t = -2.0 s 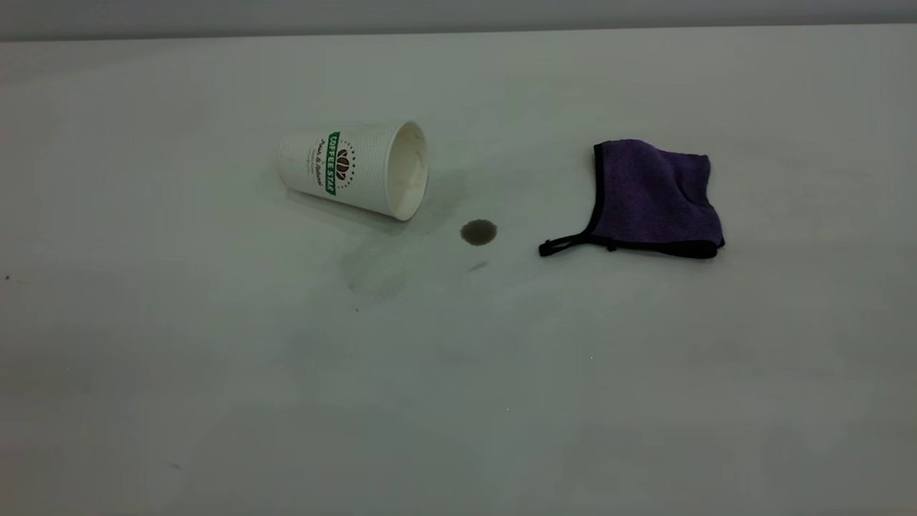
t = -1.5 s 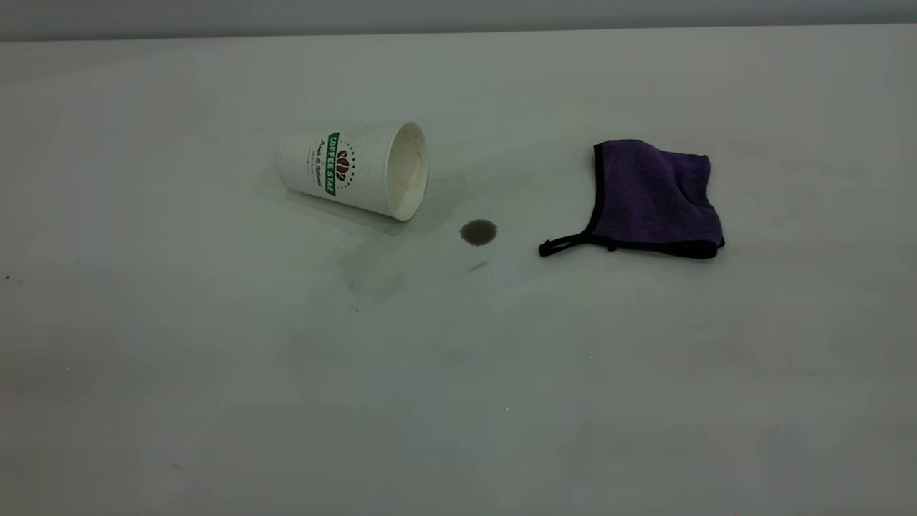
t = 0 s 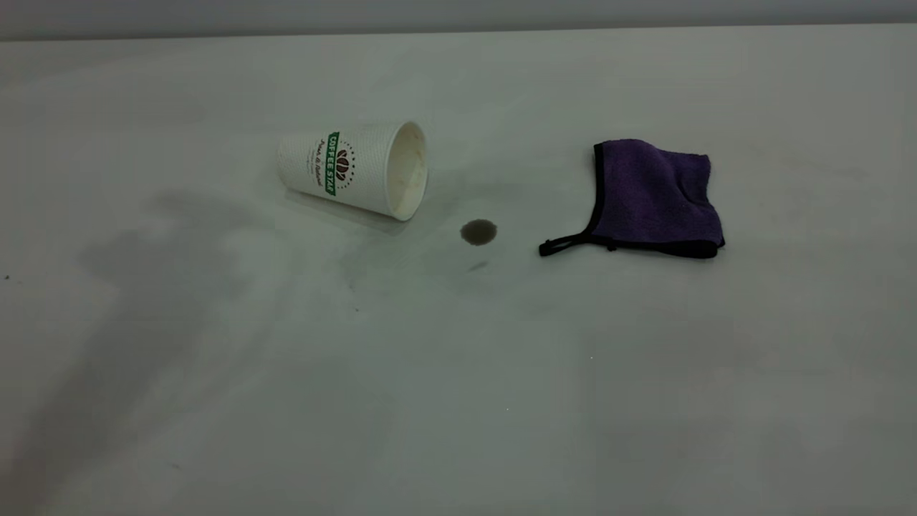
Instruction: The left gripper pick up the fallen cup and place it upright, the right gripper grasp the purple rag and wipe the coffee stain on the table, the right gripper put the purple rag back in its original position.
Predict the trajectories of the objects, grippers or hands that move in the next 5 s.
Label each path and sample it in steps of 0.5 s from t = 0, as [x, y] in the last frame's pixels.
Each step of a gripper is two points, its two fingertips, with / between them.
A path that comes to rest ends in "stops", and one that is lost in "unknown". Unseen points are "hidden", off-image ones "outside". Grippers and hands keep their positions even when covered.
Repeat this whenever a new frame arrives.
white paper cup: [357, 169] [357, 169] [357, 169] [361, 129] [367, 77] [362, 52] [341, 79] [350, 101] stops
robot's left gripper: outside [304, 5]/[371, 65] [359, 91]/[413, 147] [350, 113]/[388, 166] [348, 54]/[349, 56] outside [315, 54]/[317, 54] [317, 79]/[336, 81] outside outside outside

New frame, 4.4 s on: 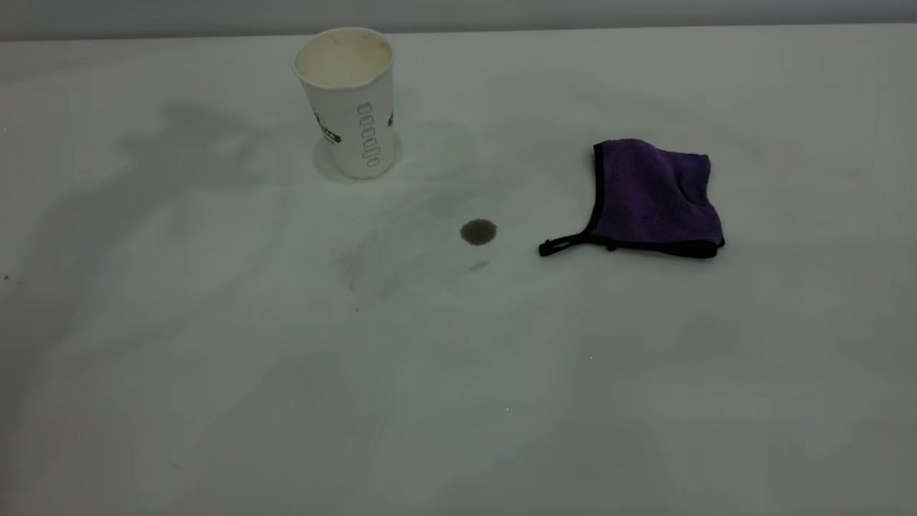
robot's right gripper: outside outside outside outside outside outside outside outside outside outside [743, 108]/[810, 88]

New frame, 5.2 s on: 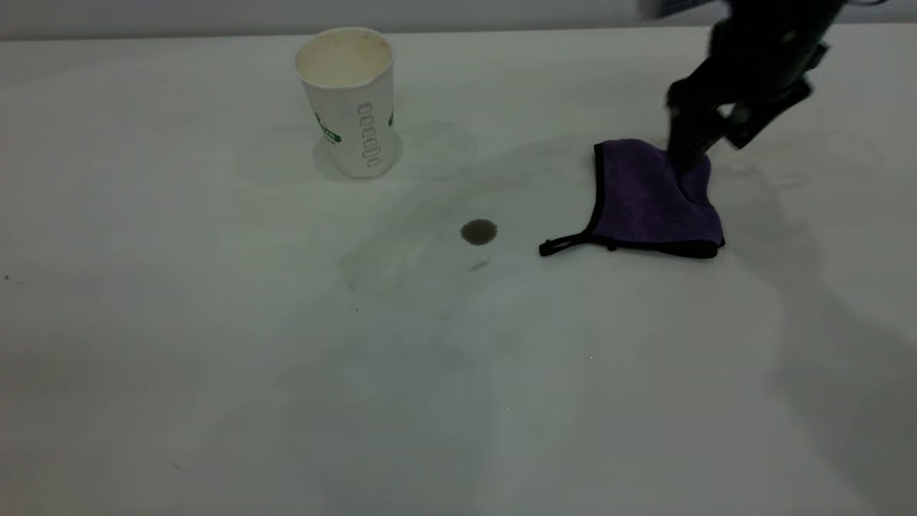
purple rag: [652, 201] [652, 201] [615, 206] [568, 211] [521, 215] [542, 212] [652, 198] [739, 186] stops
robot's right gripper: [684, 154]/[740, 130] [652, 197]/[693, 174] [631, 195]/[635, 192] [462, 225]/[465, 221] [417, 245]/[421, 241] [633, 193]/[638, 191] [767, 129]/[808, 118] outside outside outside outside

